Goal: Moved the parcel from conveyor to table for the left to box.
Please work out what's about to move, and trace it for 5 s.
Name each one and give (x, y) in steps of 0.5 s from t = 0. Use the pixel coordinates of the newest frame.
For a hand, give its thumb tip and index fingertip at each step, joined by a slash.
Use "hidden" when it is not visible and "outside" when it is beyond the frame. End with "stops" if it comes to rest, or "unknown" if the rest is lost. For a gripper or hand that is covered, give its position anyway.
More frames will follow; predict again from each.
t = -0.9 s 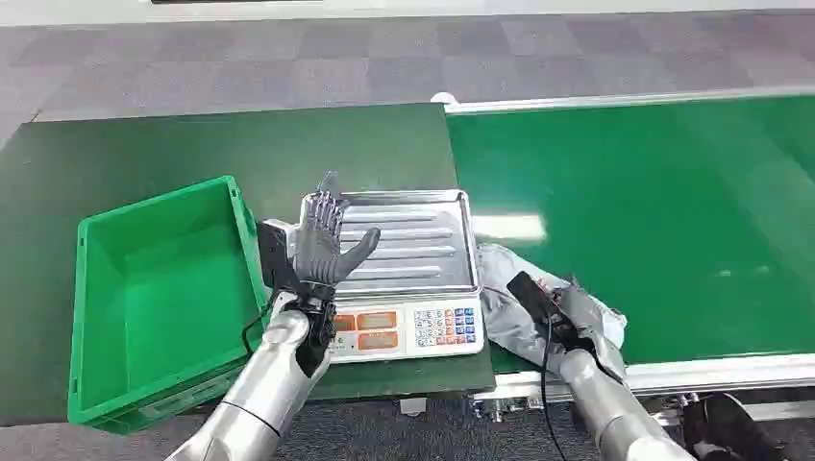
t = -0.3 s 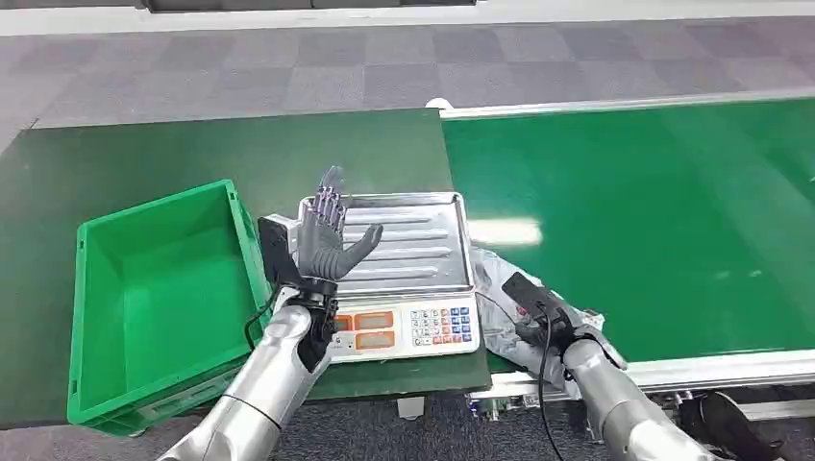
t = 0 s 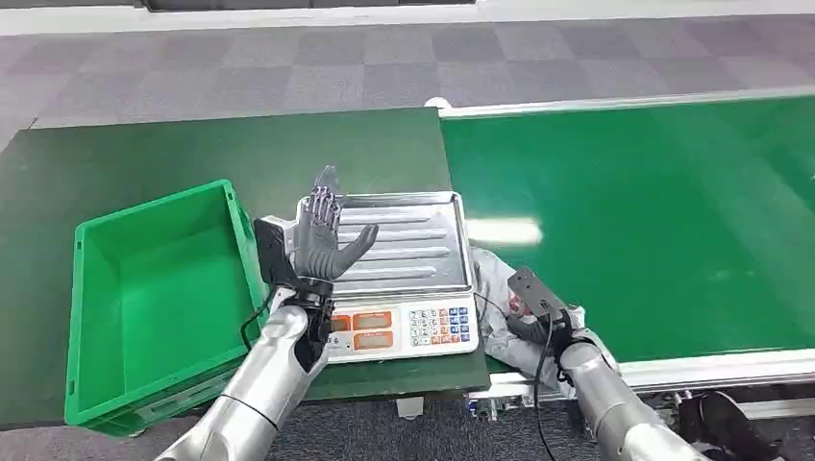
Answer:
light gray plastic parcel: (527, 317) (530, 303) (540, 254) (514, 235) (479, 241) (455, 239) (432, 237) (420, 230) (411, 227) stops
left robot hand: (373, 228)/(331, 167) (370, 229)/(327, 170) (368, 231)/(324, 172) (371, 229)/(327, 170) (377, 227)/(335, 167) (384, 226)/(342, 166) (391, 225)/(350, 164) (383, 222)/(340, 161) (375, 220)/(329, 159) (377, 224)/(331, 161) (388, 227)/(365, 169)
right robot hand: (508, 320)/(525, 302) (515, 295)/(534, 280) (540, 249)/(563, 235) (520, 233)/(544, 218) (484, 237)/(506, 220) (464, 233)/(483, 215) (443, 229)/(460, 210) (425, 220)/(441, 194) (418, 214)/(434, 169) (440, 205)/(460, 155) (461, 201)/(486, 155)

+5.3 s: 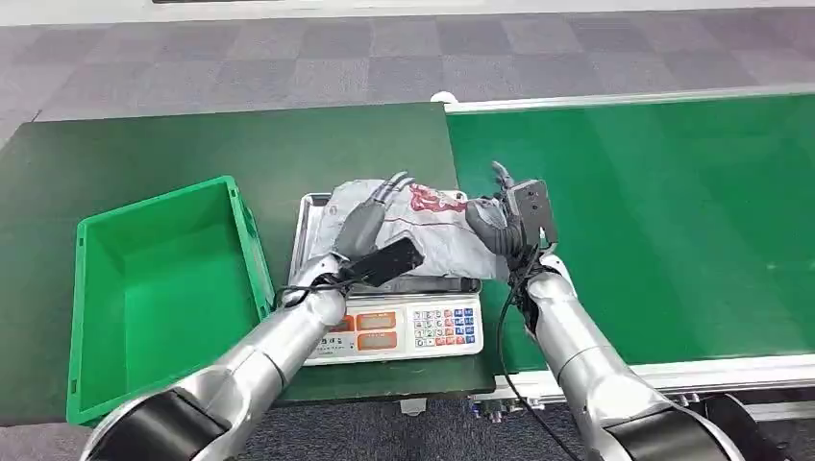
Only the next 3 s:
light gray plastic parcel: (410, 230) (412, 237) (403, 240) (380, 209) (327, 186) (189, 227) (139, 255)
left robot hand: (401, 225)/(411, 180) (415, 245)/(436, 224) (408, 248)/(424, 236) (391, 222)/(406, 206) (347, 201)/(360, 182) (215, 233)/(218, 210) (162, 252)/(162, 222)
right robot hand: (469, 204)/(495, 163) (472, 180)/(499, 136) (472, 190)/(498, 143) (486, 204)/(514, 158) (508, 223)/(538, 180) (539, 263)/(571, 222) (548, 269)/(581, 229)

